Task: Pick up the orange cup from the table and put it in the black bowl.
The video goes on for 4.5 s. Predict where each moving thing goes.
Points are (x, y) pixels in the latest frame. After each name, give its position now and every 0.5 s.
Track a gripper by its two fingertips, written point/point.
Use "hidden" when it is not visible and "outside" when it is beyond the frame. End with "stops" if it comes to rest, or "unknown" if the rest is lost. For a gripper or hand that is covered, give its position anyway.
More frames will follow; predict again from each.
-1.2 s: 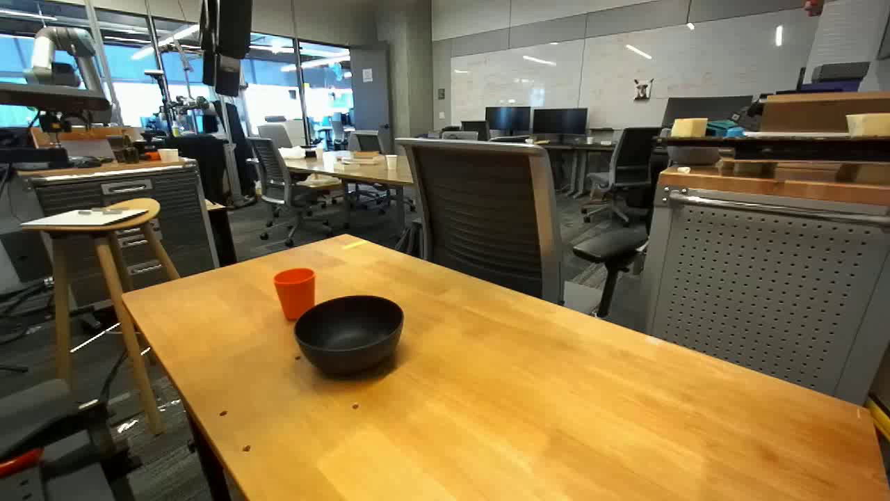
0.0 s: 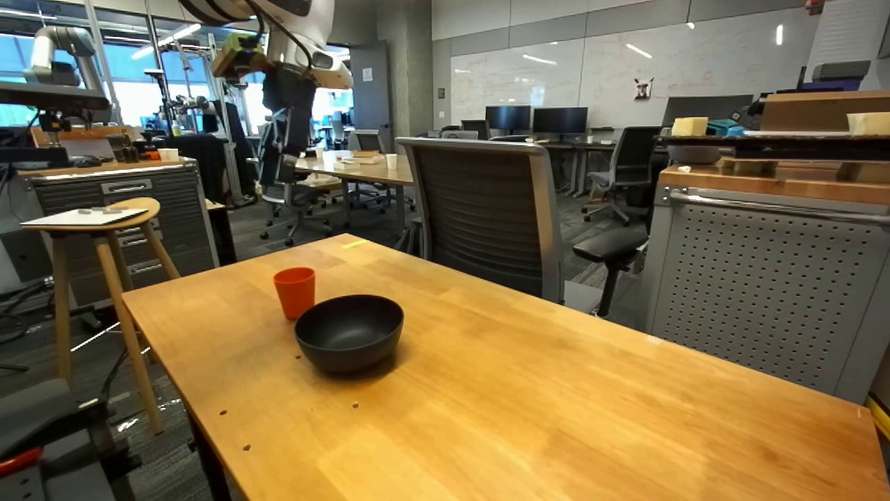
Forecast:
orange cup: (295, 294) (295, 294) (295, 294) (294, 294) (293, 292) (313, 267) (332, 243) (340, 245) (336, 277) (332, 309)
robot gripper: (267, 185)/(285, 184) (282, 224)/(300, 225) (294, 260)/(312, 263) (288, 277)/(303, 280) (288, 284)/(294, 291) (306, 256)/(312, 262) (325, 228)/(329, 233) (332, 228)/(335, 232) (327, 260)/(330, 265) (321, 293)/(324, 297)

